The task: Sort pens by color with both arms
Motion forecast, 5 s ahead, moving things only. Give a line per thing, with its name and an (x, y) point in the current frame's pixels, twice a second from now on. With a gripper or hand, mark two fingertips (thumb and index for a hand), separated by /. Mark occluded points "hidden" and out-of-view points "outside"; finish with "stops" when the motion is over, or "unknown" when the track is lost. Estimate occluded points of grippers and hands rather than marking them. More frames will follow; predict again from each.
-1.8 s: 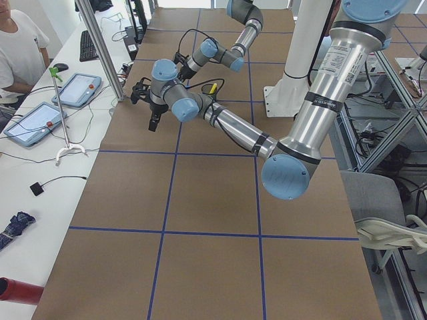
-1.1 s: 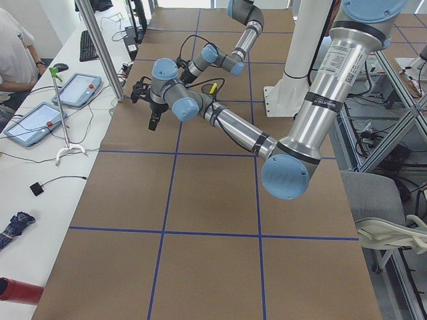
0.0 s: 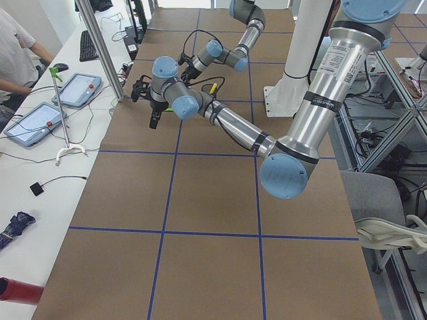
human hand on the right: (50, 63)/(55, 63) (50, 63)/(54, 63) (50, 63)/(54, 63) (48, 65)/(52, 64) (43, 70)/(47, 70) (40, 74)/(43, 75) stops
robot's left gripper: (154, 128)/(159, 112) (162, 119)/(164, 103) (186, 102)/(185, 89) (205, 87)/(202, 77) (209, 83)/(205, 75) (213, 87)/(209, 81) (215, 88)/(211, 83) (215, 89)/(212, 85) (214, 88)/(213, 87) (214, 87)/(213, 86) (216, 84)/(215, 82)
robot's right gripper: (176, 93)/(177, 84) (182, 71)/(182, 65) (186, 48)/(187, 43) (191, 42)/(192, 36) stops

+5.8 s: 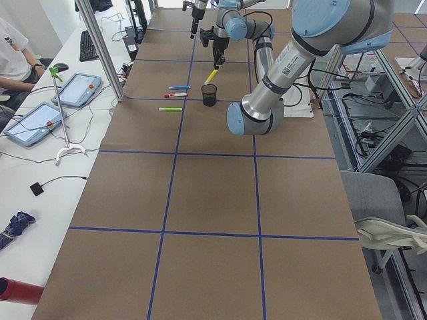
yellow pen: (211, 77) (186, 84) (169, 94) (156, 107) (155, 113) (158, 116) (162, 119) stops
robot's left gripper: (216, 70)/(215, 68) (193, 76)/(192, 74) (167, 92)/(167, 90) (158, 107)/(159, 105) (163, 110)/(163, 108) (166, 113)/(166, 111) (166, 115)/(167, 108) (172, 108)/(174, 97) (168, 113)/(173, 103) (158, 138)/(167, 124) (152, 176)/(161, 157)
robot's right gripper: (192, 39)/(192, 32) (191, 38)/(191, 32) (190, 38)/(190, 32) (190, 38)/(190, 32) (190, 38)/(190, 32) (190, 38)/(190, 32) (189, 38)/(190, 32) (189, 38)/(190, 32) (185, 33)/(186, 27) (184, 23)/(184, 17) (188, 12)/(188, 7)

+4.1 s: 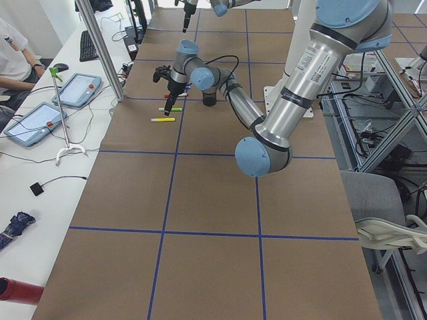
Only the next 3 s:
robot's left gripper: (166, 115)/(172, 105) (157, 143)/(165, 129) (153, 180)/(161, 160) (156, 193)/(165, 173) (159, 198)/(168, 177) (159, 198)/(169, 177) (159, 194)/(168, 174)
robot's right gripper: (184, 32)/(185, 26) (184, 21)/(185, 15) (188, 12)/(188, 6) (190, 10)/(190, 5) stops

